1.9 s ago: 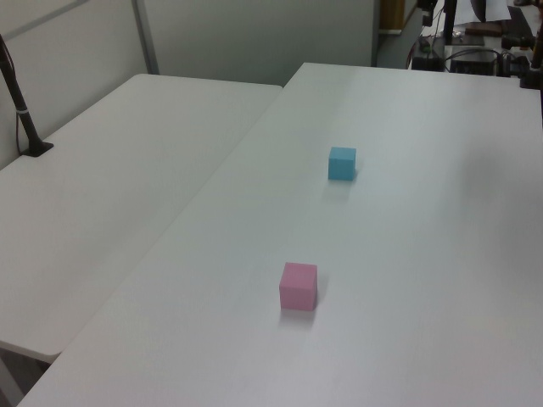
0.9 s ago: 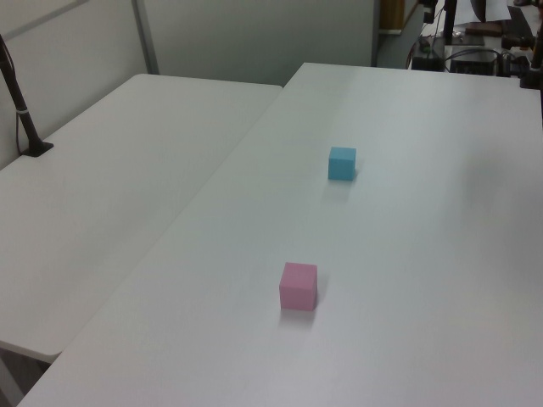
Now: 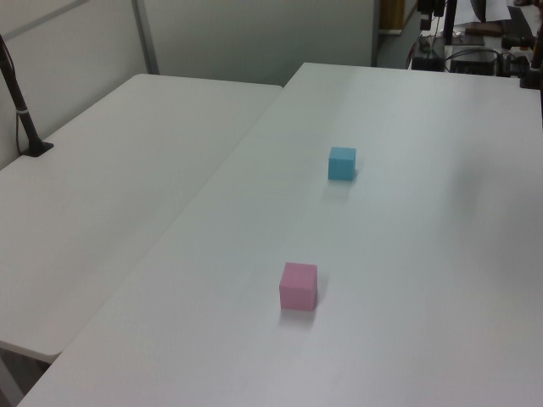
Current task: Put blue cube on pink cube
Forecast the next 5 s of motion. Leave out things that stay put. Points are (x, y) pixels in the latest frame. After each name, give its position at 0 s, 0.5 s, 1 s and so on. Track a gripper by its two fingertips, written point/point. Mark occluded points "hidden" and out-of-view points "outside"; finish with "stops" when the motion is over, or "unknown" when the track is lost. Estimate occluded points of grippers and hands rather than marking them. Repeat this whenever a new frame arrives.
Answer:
blue cube: (342, 164) (342, 164) (342, 164) (342, 164) (342, 164) (342, 164) (342, 164) (343, 162) (351, 138) (344, 148) (340, 187)
gripper: (439, 16)/(426, 30) (410, 43)/(401, 58) (383, 86)/(374, 101) (357, 118)/(347, 133) (346, 140)/(335, 156) (346, 144)/(336, 161) (346, 152)/(336, 170) (344, 155)/(337, 166) (352, 132)/(345, 143) (344, 143)/(337, 155) (345, 183)/(337, 198)

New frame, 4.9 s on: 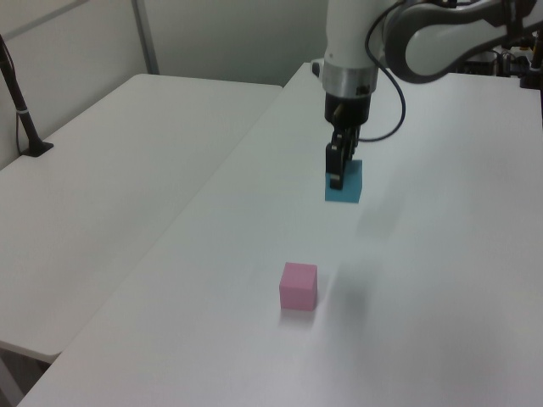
blue cube: (344, 181) (326, 212) (308, 239) (298, 251) (297, 260) (297, 264) stops
gripper: (344, 174)/(337, 188) (334, 215)/(324, 232) (311, 229)/(300, 246) (300, 241)/(290, 257) (298, 249)/(288, 266) (300, 255)/(290, 273) (300, 256)/(290, 274) (301, 254)/(290, 275) (301, 241)/(286, 271) (327, 181)/(308, 207) (362, 111)/(341, 132)

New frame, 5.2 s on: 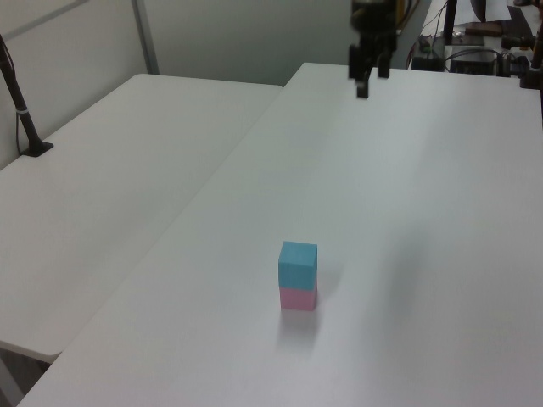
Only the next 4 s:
gripper: (382, 80)/(363, 99) (431, 43)/(413, 59) (428, 37)/(412, 51) (432, 30)/(415, 43) (430, 29)/(414, 42) (423, 34)/(410, 49) stops

